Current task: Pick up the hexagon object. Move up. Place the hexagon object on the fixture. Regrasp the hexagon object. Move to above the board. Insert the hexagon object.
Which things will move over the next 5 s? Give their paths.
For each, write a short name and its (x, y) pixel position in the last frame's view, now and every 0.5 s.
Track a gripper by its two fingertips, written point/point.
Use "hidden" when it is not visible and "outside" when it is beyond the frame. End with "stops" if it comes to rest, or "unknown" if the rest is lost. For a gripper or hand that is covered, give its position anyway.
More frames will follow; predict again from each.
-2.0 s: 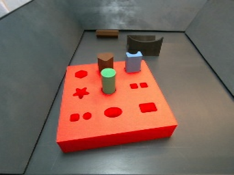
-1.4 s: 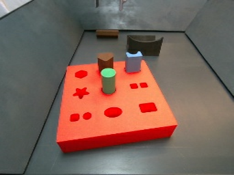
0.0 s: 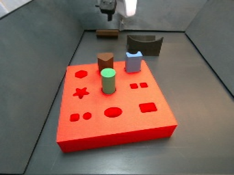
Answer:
brown hexagonal peg: (107, 34) (107, 34) (107, 34) (107, 36) (107, 37) (106, 35) (107, 31) (106, 21) (106, 13) hidden hidden
gripper: (122, 30)/(111, 22) (119, 39)/(112, 30) (116, 42)/(111, 33) (116, 42)/(111, 33) (114, 40)/(112, 36) (114, 40)/(112, 36) (115, 35)/(112, 31) (115, 25)/(113, 22) (115, 13)/(113, 10) outside outside

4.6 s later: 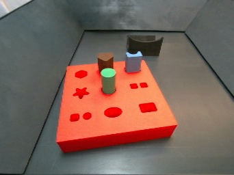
brown hexagonal peg: hidden hidden hidden (140, 1) (146, 1) (146, 1) (146, 6) (145, 22) (145, 35) (144, 39) (144, 39)
gripper: outside outside outside outside (152, 2)/(141, 3) (152, 2)/(141, 2) (150, 14)/(140, 14) (148, 31)/(139, 31) (148, 43)/(139, 43) (155, 39)/(135, 39) (158, 25)/(136, 25)

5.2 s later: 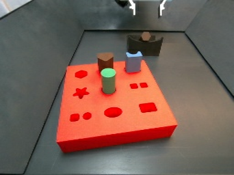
brown hexagonal peg: (144, 39) (144, 39) (144, 39) (144, 39) (144, 39) (144, 39) (144, 39) (144, 39) (144, 39) hidden (146, 25)
gripper: (159, 18)/(137, 18) (166, 2)/(140, 0) (168, 2)/outside (166, 1)/outside outside outside outside (159, 10)/(135, 9) (155, 27)/(133, 26) (154, 39)/(133, 39) (151, 30)/(141, 29)

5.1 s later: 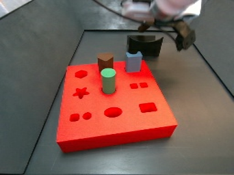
brown hexagonal peg: (146, 25) (148, 6) hidden hidden hidden hidden hidden hidden hidden (73, 25) (75, 39)
gripper: (152, 26)/(142, 25) (155, 5)/(145, 4) outside outside outside outside outside outside outside (83, 22)/(68, 20) (85, 37)/(71, 34)

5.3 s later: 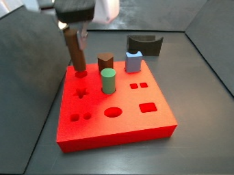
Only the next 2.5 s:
brown hexagonal peg: (75, 50) (76, 57) (80, 56) (74, 60) (72, 66) (77, 68)
red shape-sorting board: (113, 104) (113, 104) (113, 104) (111, 103) (108, 103) (110, 104)
green cylinder peg: (109, 81) (109, 81) (109, 81) (106, 81) (103, 81) (105, 81)
blue arch peg: (133, 62) (133, 62) (133, 62) (130, 62) (127, 61) (131, 62)
brown triangular peg: (106, 63) (106, 63) (106, 63) (102, 63) (99, 63) (103, 64)
gripper: (84, 49)/(71, 46) (84, 55)/(72, 52) (89, 53)/(76, 51) (78, 59)/(65, 56) (81, 64)/(68, 62) (86, 69)/(73, 67)

